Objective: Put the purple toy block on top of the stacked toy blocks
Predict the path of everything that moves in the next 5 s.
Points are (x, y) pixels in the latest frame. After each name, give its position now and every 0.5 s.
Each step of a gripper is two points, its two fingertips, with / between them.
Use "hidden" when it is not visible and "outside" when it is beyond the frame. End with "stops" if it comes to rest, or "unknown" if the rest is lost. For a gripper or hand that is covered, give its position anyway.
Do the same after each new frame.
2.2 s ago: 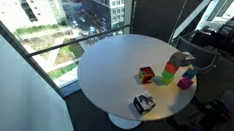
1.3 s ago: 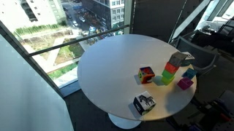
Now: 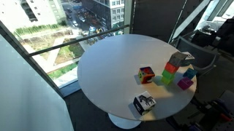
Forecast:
gripper: (229, 44)/(215, 46) (228, 45)/(215, 46) (226, 51)/(213, 52) (222, 58)/(210, 61) (219, 65)/(208, 68) (213, 67)/(201, 70) (211, 67)/(200, 70) (211, 67)/(200, 71) (209, 71)/(197, 74) (203, 72)/(192, 76) (198, 74)/(188, 78)

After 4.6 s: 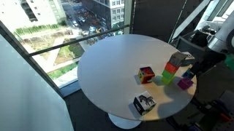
purple toy block: (185, 83) (185, 83) (185, 83) (185, 83) (186, 84) (186, 84) (192, 82) (196, 79) (201, 76) (203, 70) (203, 69)
gripper: (202, 72)/(191, 76) (197, 74)/(187, 79) (193, 77)/(183, 82) (191, 78)/(181, 83) (188, 81)/(181, 84) (189, 81)/(183, 84) (194, 79)/(188, 82) (199, 76)/(193, 79) (203, 72)/(196, 75) (205, 67)/(198, 70) (207, 63)/(200, 66)

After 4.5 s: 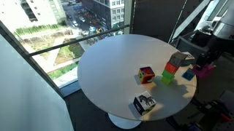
purple toy block: (203, 70) (203, 69) (204, 67) (204, 65) (203, 61) (202, 54) (202, 47) (198, 45) (192, 46) (188, 47) (184, 49)
gripper: (205, 66)/(198, 70) (207, 63)/(200, 66) (207, 62)/(200, 65) (207, 63)/(200, 66) (207, 58)/(199, 61) (206, 48)/(199, 51) (206, 43)/(198, 46) (201, 42)/(193, 45) (196, 42)/(188, 46) (191, 43)/(184, 46) (188, 46)/(181, 49)

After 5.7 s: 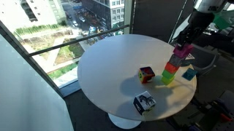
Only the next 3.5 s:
gripper: (187, 47)/(179, 50) (186, 47)/(179, 50) (189, 45)/(178, 50) (191, 41)/(179, 46) (203, 33)/(190, 38) (221, 30)/(208, 35) outside/(224, 28) outside/(225, 27)

